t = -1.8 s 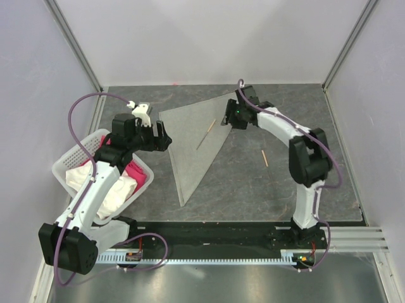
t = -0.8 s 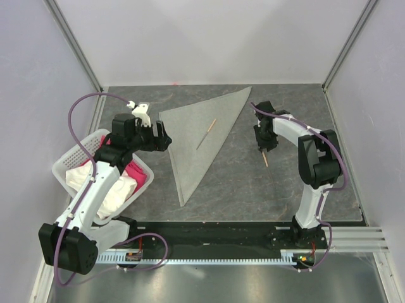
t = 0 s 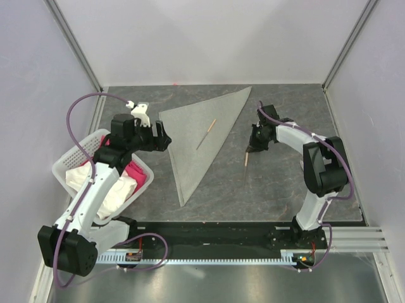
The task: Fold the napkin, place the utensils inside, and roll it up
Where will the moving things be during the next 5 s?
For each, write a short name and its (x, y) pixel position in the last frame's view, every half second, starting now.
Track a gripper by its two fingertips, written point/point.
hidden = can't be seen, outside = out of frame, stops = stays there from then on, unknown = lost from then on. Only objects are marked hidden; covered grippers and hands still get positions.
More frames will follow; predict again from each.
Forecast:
wooden-handled knife: (246, 167) (211, 150) (204, 141) (209, 139) stops
robot's right gripper: (248, 151)/(248, 151) (218, 132)/(218, 132) (214, 125)/(214, 125) (219, 124)/(219, 124) (219, 126)/(219, 126) (220, 124)/(220, 124) (220, 123)/(220, 123) (217, 118)/(223, 124) (261, 115)/(270, 120) (300, 165)/(312, 171) (302, 172)/(311, 177)

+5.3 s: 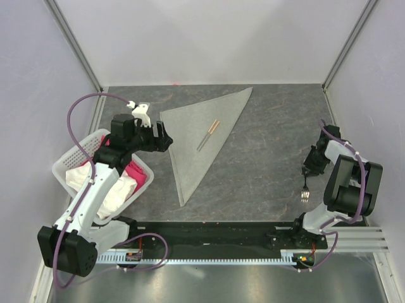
silver fork: (306, 182) (276, 172) (249, 164) (233, 155) (218, 145) (211, 142) stops
robot's left gripper: (155, 138)/(172, 140) (155, 138)/(172, 140) (155, 138)/(172, 140) (155, 138)/(172, 140) (155, 138)/(172, 140) (157, 140)/(173, 142) (163, 143)/(178, 144) (174, 142)/(188, 143) (173, 133)/(188, 135) (169, 135)/(184, 137) (166, 134)/(181, 135)
robot's right gripper: (303, 173)/(306, 175) (276, 164)/(276, 165) (249, 156)/(250, 157) (219, 139)/(220, 139) (213, 133)/(214, 133) (214, 134)/(214, 135) (213, 134)/(216, 137) (223, 123)/(228, 127) (249, 103)/(252, 107) (246, 99)/(249, 103) (246, 93)/(250, 97)

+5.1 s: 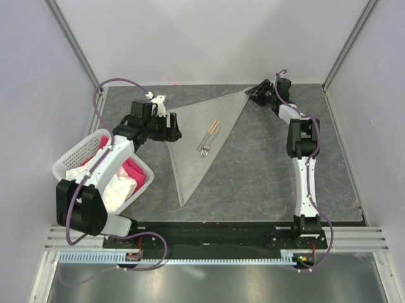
grey cloth napkin: (198, 136) (198, 136) (198, 136) (198, 136) (199, 136) (207, 134) (218, 131) (220, 131) (215, 133) stops
wooden-handled knife: (209, 136) (209, 136) (209, 136) (209, 136) (209, 136) (216, 136) (226, 135) (230, 134) stops
wooden-handled knife: (207, 134) (207, 134) (207, 134) (207, 134) (207, 134) (214, 134) (225, 133) (228, 133) stops
silver fork: (211, 141) (211, 141) (211, 141) (211, 141) (211, 141) (216, 141) (225, 141) (228, 140) stops
robot's right gripper: (247, 93)/(250, 97) (251, 90)/(254, 94) (251, 90)/(254, 93) (250, 90)/(252, 92) (253, 91)/(253, 91) (260, 98)/(260, 98) (295, 107)/(295, 107) (281, 102)/(281, 102) (242, 123)/(242, 123) (226, 126)/(226, 126) (219, 132)/(219, 132)

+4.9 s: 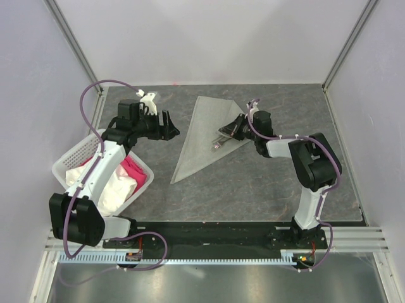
grey cloth napkin: (214, 134) (214, 134) (214, 134) (214, 134) (214, 134) (214, 134) (214, 134) (214, 134) (216, 136) (230, 142) (243, 145)
robot's left gripper: (165, 131)/(179, 132) (165, 131)/(179, 132) (165, 132)/(179, 133) (165, 132)/(178, 133) (165, 132)/(178, 133) (165, 132)/(178, 133) (165, 132)/(178, 133) (165, 132)/(178, 133) (166, 133)/(179, 133) (175, 144)/(188, 143) (193, 166)/(206, 166)
robot's right gripper: (220, 130)/(220, 130) (217, 137)/(217, 137) (213, 139)/(217, 141) (227, 123)/(234, 124) (259, 130)/(264, 132) (260, 129)/(265, 132) (260, 129)/(264, 132) (254, 132)/(258, 133) (258, 137)/(258, 137) (274, 149)/(274, 149) (299, 157)/(300, 158)

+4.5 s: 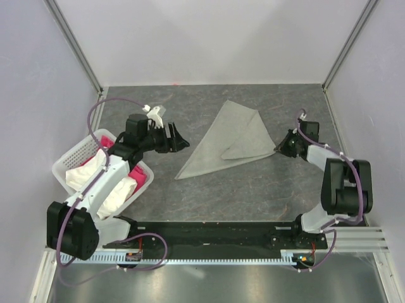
grey cloth napkin: (231, 143) (243, 145) (256, 148) (256, 148) (256, 148) (256, 148) (255, 150) (256, 150) (261, 147) (264, 145) (266, 143)
robot's left gripper: (177, 145)/(189, 144) (193, 167)/(206, 168) (192, 181)/(203, 181) (197, 180)/(206, 180) (201, 182)/(204, 181) (204, 183)/(204, 183) (201, 180)/(201, 180) (203, 183)/(203, 183) (233, 164)/(233, 164) (268, 147)/(268, 147) (282, 141)/(282, 141)
robot's right gripper: (276, 149)/(276, 149) (298, 157)/(302, 160) (294, 145)/(305, 154) (290, 141)/(301, 149) (289, 138)/(300, 147) (289, 138)/(300, 146) (288, 139)/(299, 147) (288, 139)/(298, 147) (286, 140)/(296, 149) (285, 144)/(295, 151) (291, 140)/(302, 148)

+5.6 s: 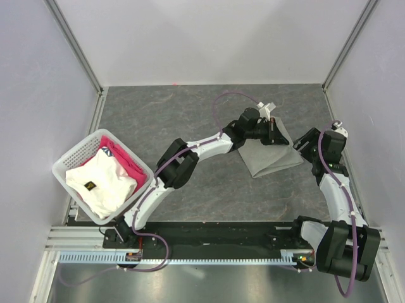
grey cloth napkin: (266, 143) (266, 143) (266, 143) (266, 143) (266, 143) (265, 144) (255, 146) (246, 149) stops
robot's left gripper: (289, 144)/(289, 144) (291, 149)/(291, 149) (292, 153)/(292, 153) (285, 150)/(293, 149) (230, 122)/(240, 119) (206, 133)/(216, 129) (191, 138)/(202, 138) (187, 140)/(199, 141) stops
robot's right gripper: (295, 141)/(307, 151) (299, 143)/(310, 153) (298, 144)/(310, 154) (298, 141)/(310, 151) (288, 139)/(299, 146) (283, 144)/(295, 151) (254, 161)/(267, 166) (259, 156)/(272, 160) (248, 174)/(261, 173) (250, 174)/(258, 173) (251, 176)/(255, 176)

